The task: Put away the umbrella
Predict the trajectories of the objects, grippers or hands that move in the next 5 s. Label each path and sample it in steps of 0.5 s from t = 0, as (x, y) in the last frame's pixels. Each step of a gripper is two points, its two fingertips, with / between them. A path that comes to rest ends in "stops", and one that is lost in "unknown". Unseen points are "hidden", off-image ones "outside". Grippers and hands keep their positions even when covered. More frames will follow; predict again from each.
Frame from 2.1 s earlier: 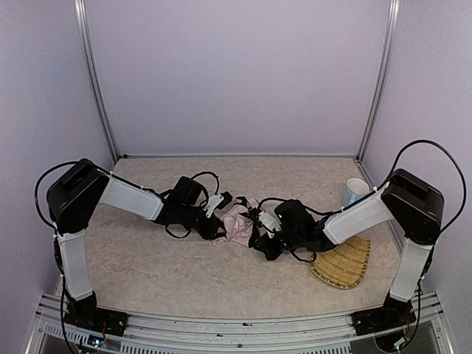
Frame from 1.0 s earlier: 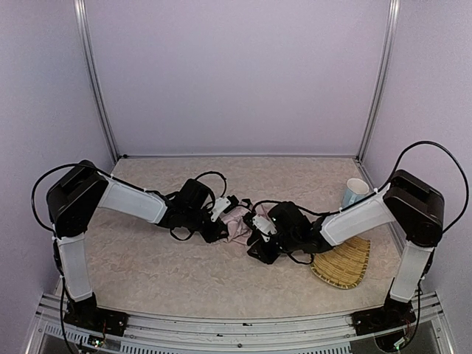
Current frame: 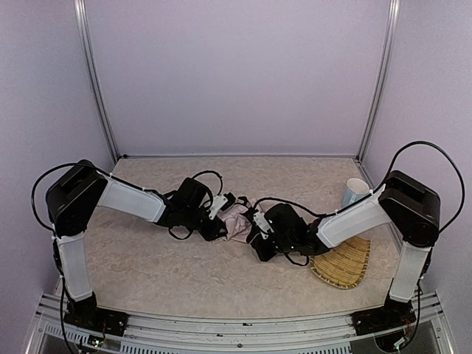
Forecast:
pink and black folding umbrella: (240, 222) (242, 224) (246, 227) (251, 230) (254, 232) (251, 233) (248, 231) (243, 229) stops
robot's left gripper: (223, 227)/(227, 231) (223, 228)/(227, 232) (235, 234)/(238, 240) (241, 238)/(244, 245) (241, 238)/(243, 245) (239, 237)/(240, 245) (235, 233)/(237, 243) (231, 223)/(237, 243) (243, 215)/(247, 243) (239, 216)/(240, 239) (240, 223)/(240, 233)
robot's right gripper: (253, 247)/(254, 247) (249, 254)/(249, 254) (255, 231)/(255, 231) (257, 224)/(257, 224) (255, 222)/(255, 222) (253, 222)/(253, 222) (247, 224)/(247, 224) (245, 221)/(245, 221) (245, 217)/(245, 217) (246, 216)/(246, 216) (250, 216)/(252, 214)

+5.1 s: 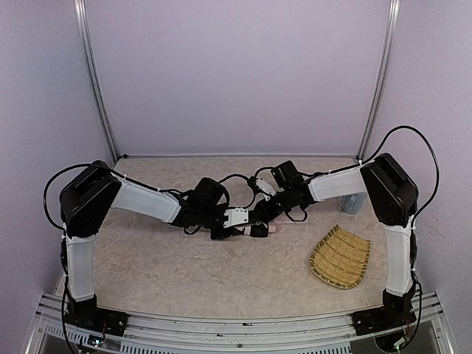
pink and black folding umbrella: (243, 229) (247, 230) (249, 231) (249, 230) (249, 230) (248, 229) (243, 227) (236, 227) (246, 235) (257, 243) (256, 248)
robot's left gripper: (240, 225)/(240, 235) (241, 233)/(241, 244) (243, 232)/(245, 242) (243, 231)/(245, 241) (243, 231)/(245, 241) (242, 231)/(244, 241) (228, 217)/(232, 226) (225, 222)/(229, 229) (246, 239)/(248, 248) (249, 242)/(250, 252) (250, 247)/(249, 258)
robot's right gripper: (255, 216)/(258, 214) (273, 223)/(277, 219) (269, 257)/(277, 247) (260, 270)/(271, 260) (265, 268)/(272, 262) (270, 267)/(270, 267) (274, 260)/(274, 260) (254, 257)/(254, 257) (263, 226)/(263, 226) (268, 223)/(268, 223) (253, 225)/(253, 225)

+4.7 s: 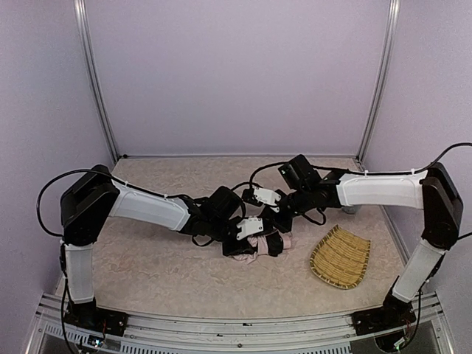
pink and black folding umbrella: (260, 244) (253, 251) (252, 253) (249, 253) (248, 252) (248, 252) (248, 252) (248, 247) (249, 244) (243, 208) (219, 217)
robot's left gripper: (253, 244)/(253, 254) (246, 249)/(245, 260) (246, 248)/(246, 259) (242, 231)/(243, 262) (235, 219)/(243, 253) (247, 213)/(254, 245) (248, 238)/(244, 265) (247, 240)/(246, 252) (247, 235)/(247, 247) (239, 213)/(243, 226) (215, 215)/(211, 238)
robot's right gripper: (259, 221)/(259, 221) (253, 231)/(253, 231) (252, 247)/(252, 247) (250, 247)/(250, 247) (249, 245)/(249, 245) (249, 245)/(249, 245) (249, 245)/(249, 245) (251, 241)/(251, 241) (255, 235)/(255, 234) (272, 223)/(276, 218) (273, 191)/(274, 175)

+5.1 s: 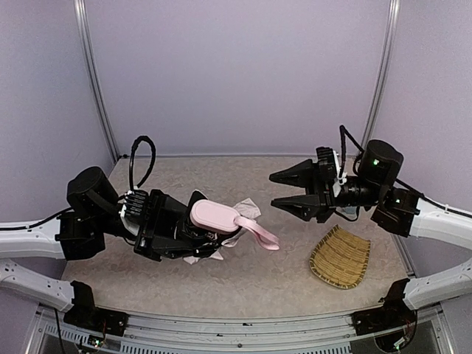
pink and black folding umbrella: (210, 225) (210, 221) (225, 185) (226, 187) (228, 191) (223, 192) (218, 186) (221, 189) (226, 181) (220, 170) (222, 190)
robot's left gripper: (213, 221)/(208, 245) (212, 221)/(204, 247) (229, 187)/(224, 205) (230, 191)/(225, 210) (231, 194)/(227, 213) (227, 191)/(222, 210) (218, 188)/(218, 207) (216, 189)/(222, 206) (221, 183)/(231, 197) (210, 172)/(221, 184) (210, 189)/(220, 200)
robot's right gripper: (273, 201)/(271, 177) (285, 223)/(286, 184) (267, 211)/(273, 180) (263, 184)/(273, 152) (262, 187)/(266, 167) (263, 191)/(263, 191) (243, 209)/(243, 209) (244, 206)/(244, 206) (236, 200)/(236, 200) (247, 225)/(244, 216) (271, 191)/(270, 180)

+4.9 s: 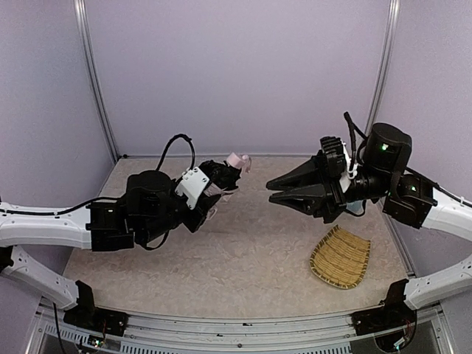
pink and black folding umbrella: (219, 182) (243, 254) (242, 257) (243, 256) (244, 255) (218, 217) (240, 241) (238, 224) (248, 216) (252, 238) (250, 251)
robot's left gripper: (208, 185)/(218, 196) (240, 248)/(242, 261) (234, 215)/(243, 250) (168, 193)/(193, 203) (167, 205)/(191, 215) (160, 197)/(185, 206) (162, 200)/(187, 209) (162, 198)/(187, 207) (162, 198)/(187, 208) (162, 197)/(187, 207) (166, 198)/(191, 211)
robot's right gripper: (271, 196)/(269, 185) (280, 169)/(282, 161) (265, 188)/(269, 178) (223, 266)/(223, 244) (224, 261)/(224, 253) (209, 199)/(211, 189) (233, 243)/(235, 235) (225, 216)/(226, 209) (235, 210)/(237, 205) (238, 253)/(239, 244) (222, 246)/(220, 239)

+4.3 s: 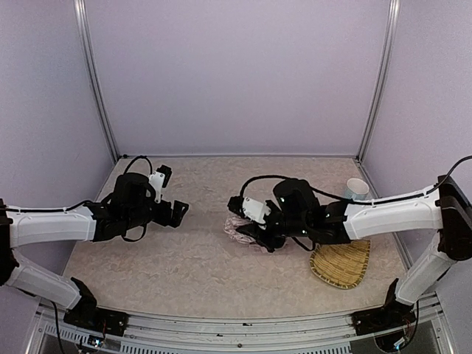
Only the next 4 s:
pink and black folding umbrella: (252, 233) (251, 247) (249, 261) (249, 267) (250, 262) (249, 258) stops
robot's left gripper: (162, 196)/(187, 206) (162, 198)/(187, 208) (191, 208)/(208, 237) (223, 252)/(225, 286) (235, 255)/(236, 284) (231, 240)/(237, 269) (205, 199)/(221, 229) (129, 191)/(155, 190) (109, 193)/(135, 187)
robot's right gripper: (238, 229)/(241, 221) (231, 262)/(230, 254) (232, 267)/(229, 263) (233, 261)/(229, 253) (237, 229)/(238, 211) (250, 219)/(255, 200) (264, 215)/(272, 191) (326, 170)/(348, 162) (367, 164)/(394, 171)

